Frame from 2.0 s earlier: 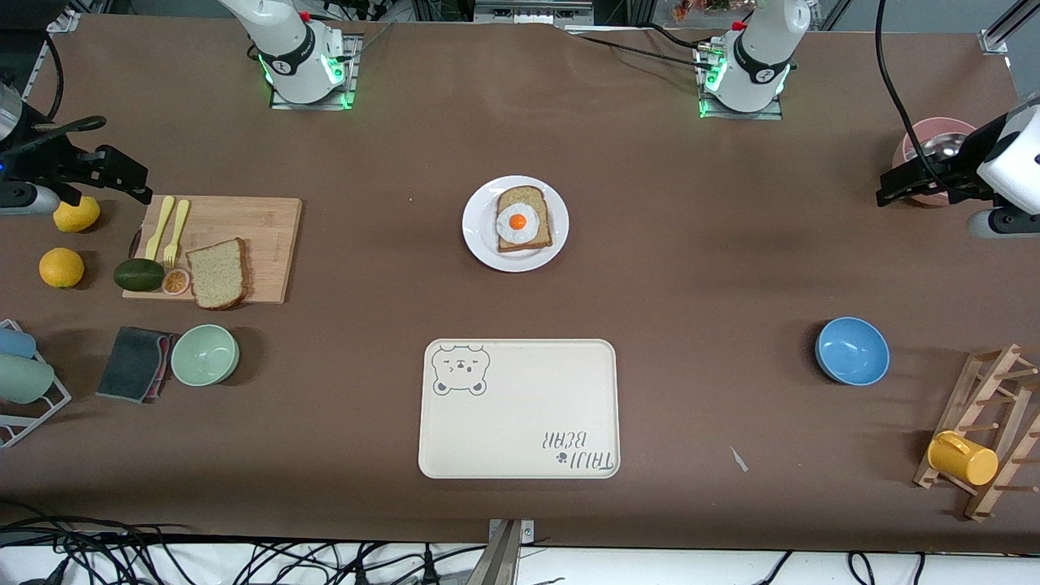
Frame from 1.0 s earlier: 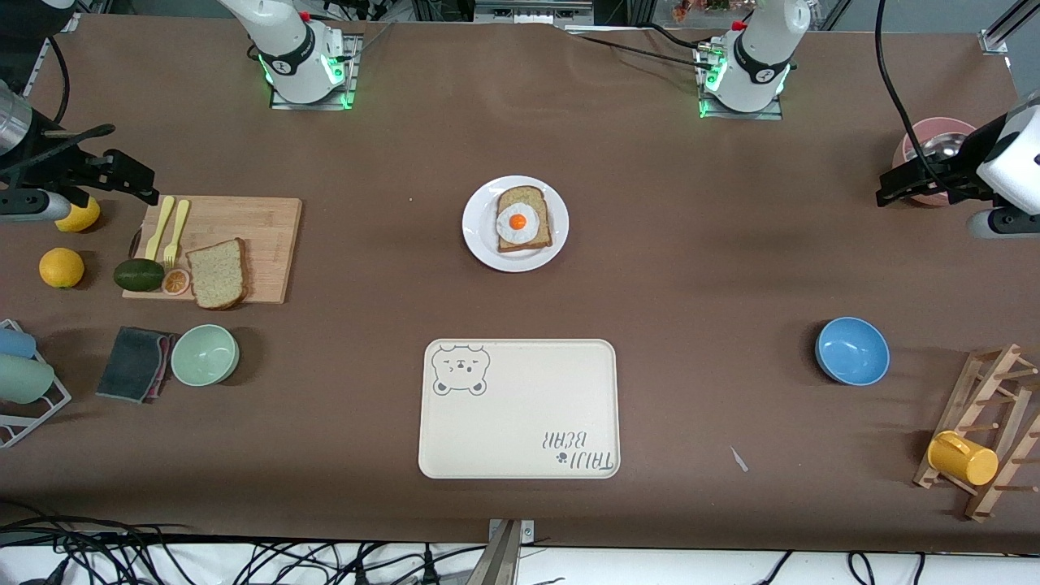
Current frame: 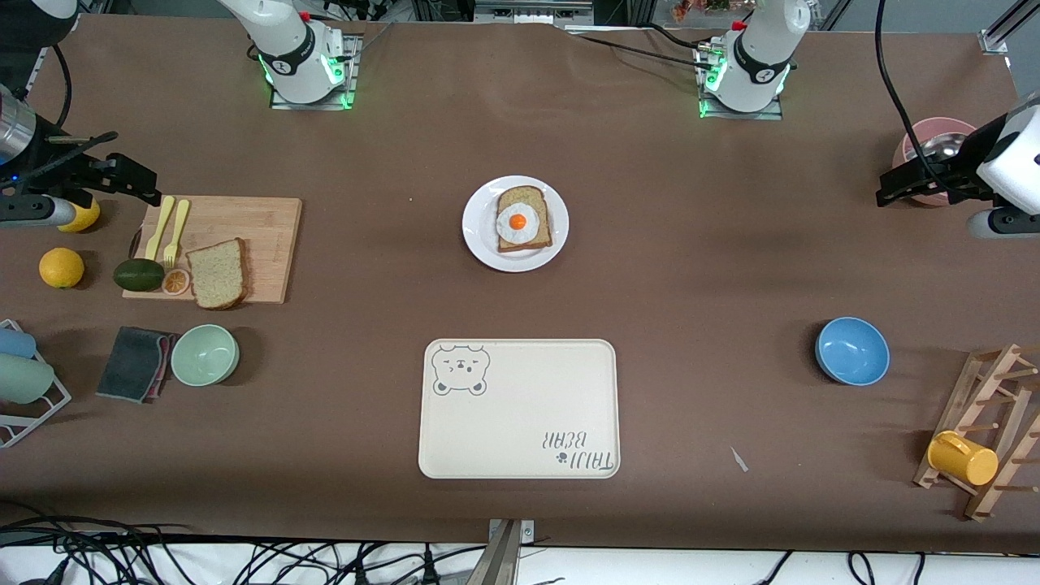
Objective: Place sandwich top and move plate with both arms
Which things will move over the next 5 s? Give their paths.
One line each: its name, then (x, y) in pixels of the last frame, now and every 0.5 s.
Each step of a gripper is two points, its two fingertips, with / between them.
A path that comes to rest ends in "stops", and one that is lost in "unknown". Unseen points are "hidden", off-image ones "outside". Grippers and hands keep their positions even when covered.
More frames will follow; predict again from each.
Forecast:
plain bread slice: (216, 273) (216, 273) (216, 273) (216, 273) (216, 273) (216, 273) (216, 273) (216, 273) (221, 262) (254, 248) (375, 232)
robot's right gripper: (92, 202)/(155, 200) (92, 202)/(155, 200) (124, 210)/(182, 208) (181, 244)/(234, 242) (211, 270)/(255, 267) (212, 291)/(253, 285) (228, 290)/(246, 287) (232, 290)/(239, 289) (221, 288)/(226, 288) (269, 264)/(274, 264) (385, 236)/(390, 237)

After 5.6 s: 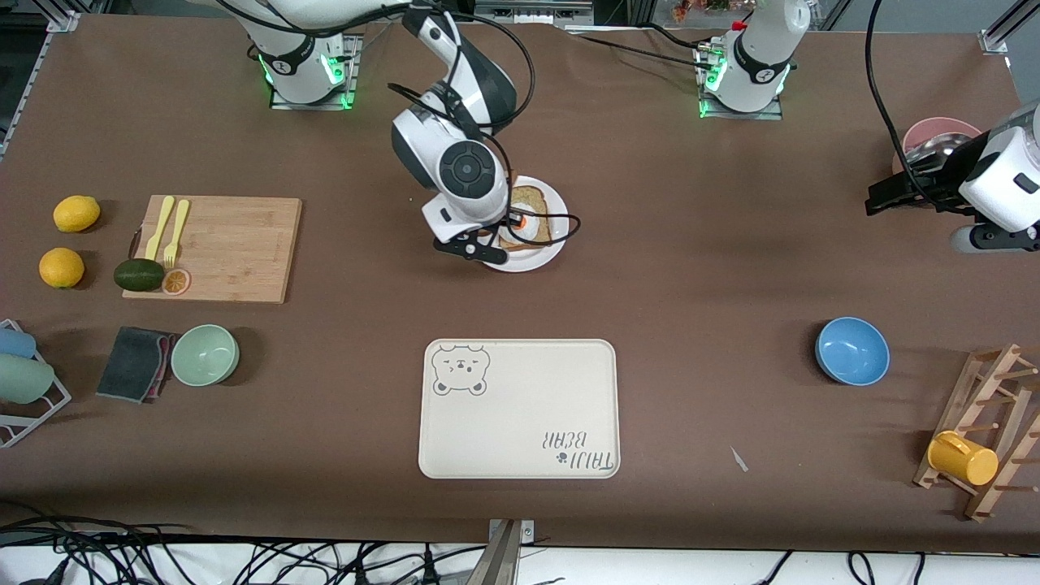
robot's left gripper: (870, 208)/(934, 205) (868, 208)/(932, 206) (864, 212)/(927, 210) (854, 214)/(915, 213) (824, 224)/(875, 224) (811, 239)/(854, 242) (826, 255)/(858, 256) (782, 266)/(814, 267) (726, 231)/(761, 237) (706, 206)/(731, 219) (668, 196)/(686, 213)
robot's right gripper: (490, 220)/(494, 221) (509, 226)/(514, 227) (502, 234)/(537, 241) (439, 246)/(487, 252) (266, 258)/(322, 257) (100, 231)/(159, 235) (59, 212)/(123, 217) (70, 208)/(134, 212) (72, 209)/(136, 213) (74, 212)/(139, 216) (80, 213)/(144, 216)

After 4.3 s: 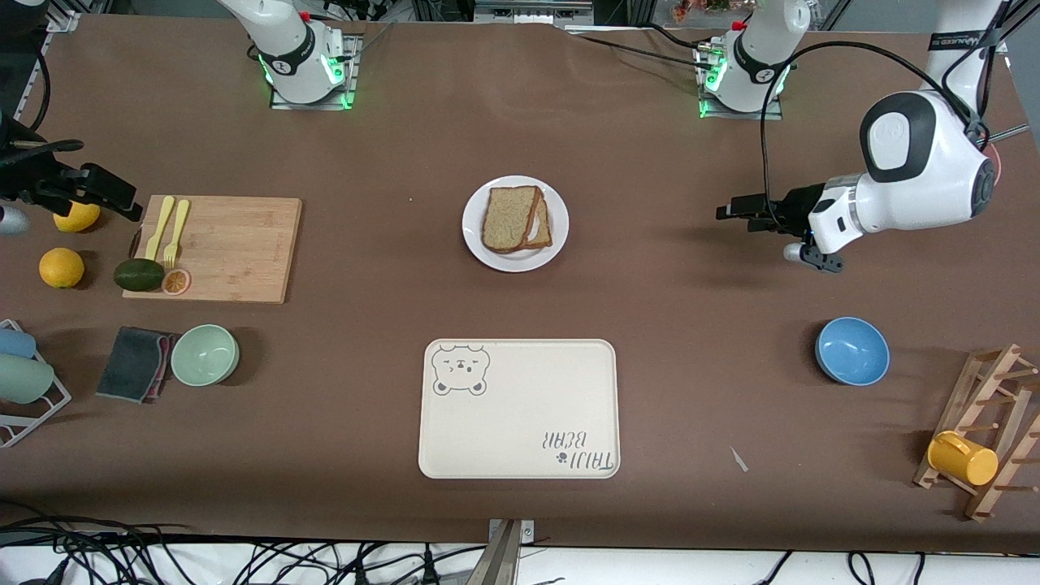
robot's left gripper: (718, 214)/(747, 226) (686, 198)/(705, 212) (618, 203)/(637, 218) (586, 207)/(606, 220) (569, 209)/(589, 222) (560, 209)/(581, 222) (552, 208)/(572, 222) (546, 214)/(566, 226) (547, 218)/(562, 228) stops

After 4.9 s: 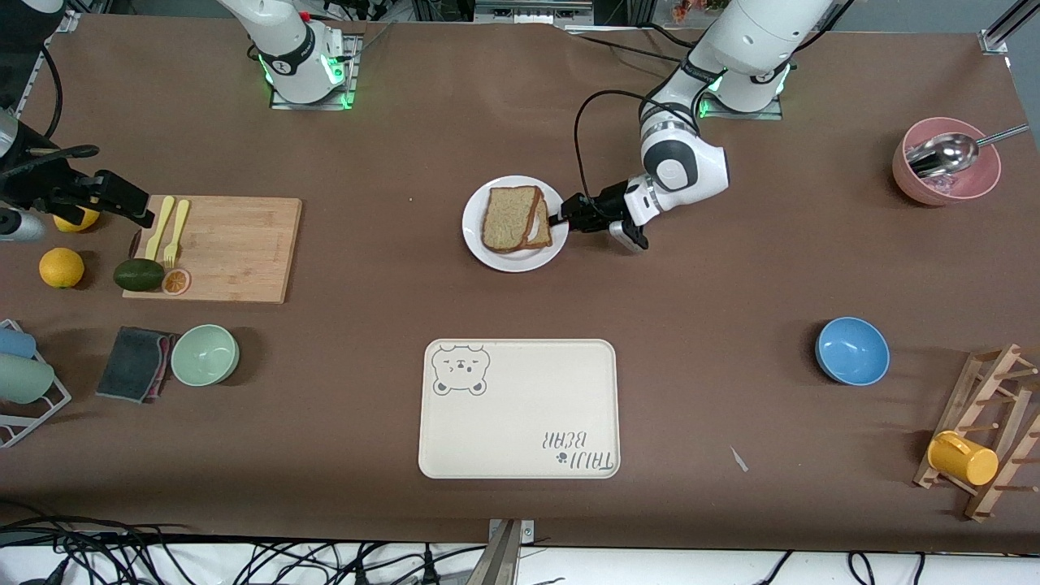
plain bread slice: (510, 218) (509, 218) (509, 218) (507, 219) (508, 230) (517, 283) (526, 335) (526, 380) (522, 403) stops
white plate with egg toast: (515, 223) (514, 223) (514, 223) (514, 223) (515, 235) (525, 287) (535, 340) (536, 383) (532, 404) stops
robot's left gripper: (549, 222)/(558, 229) (551, 224)/(555, 227) (553, 226)/(554, 226) (552, 226)/(554, 226) (554, 231)/(555, 232) (554, 263)/(555, 264) (576, 321)/(577, 322) (581, 378)/(582, 378) (566, 382)/(567, 382) (566, 382)/(567, 382) (568, 389)/(576, 388)

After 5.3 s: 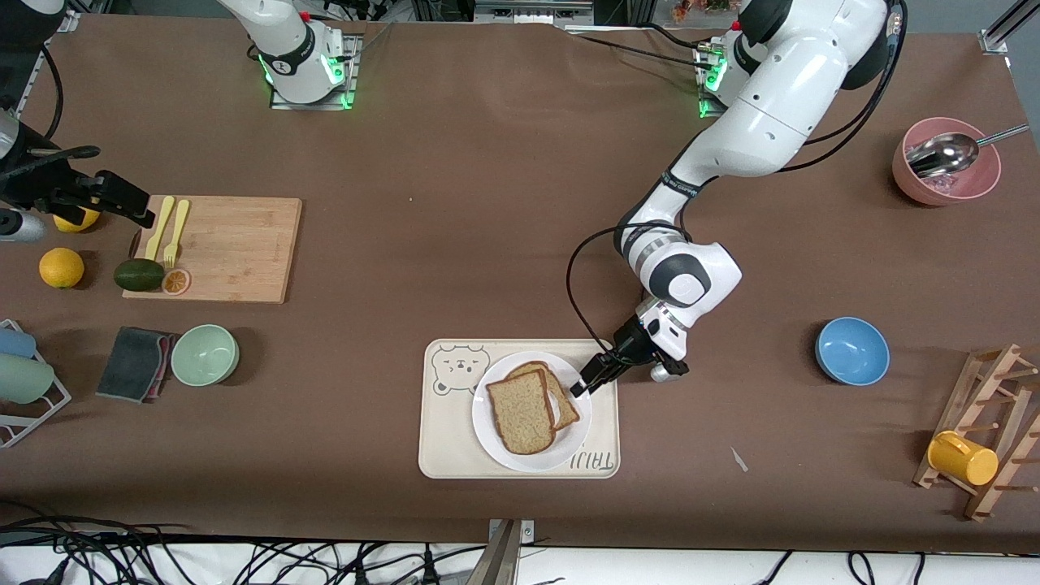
robot's left gripper: (572, 394)/(583, 393) (581, 398)/(600, 395) (607, 390)/(633, 392) (623, 386)/(649, 388) (670, 407)/(687, 401) (701, 402)/(725, 398) (747, 356)/(783, 361) (783, 308)/(830, 312) (840, 243)/(893, 241) (875, 186)/(938, 180) (886, 186)/(948, 179)

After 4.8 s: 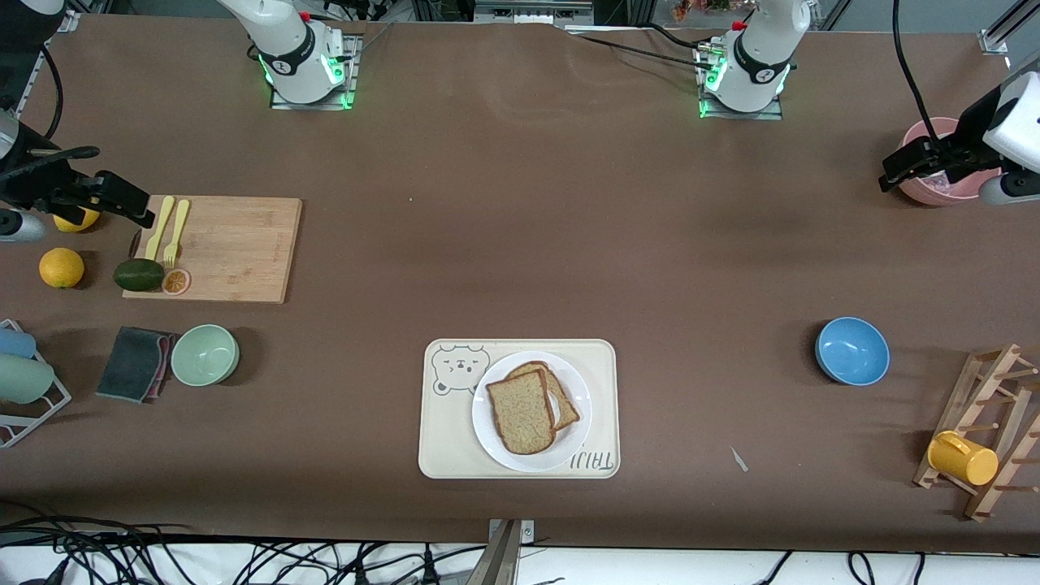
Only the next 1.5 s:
robot's left gripper: (883, 185)/(945, 178) (889, 190)/(951, 183) (898, 207)/(958, 199) (888, 208)/(949, 200)

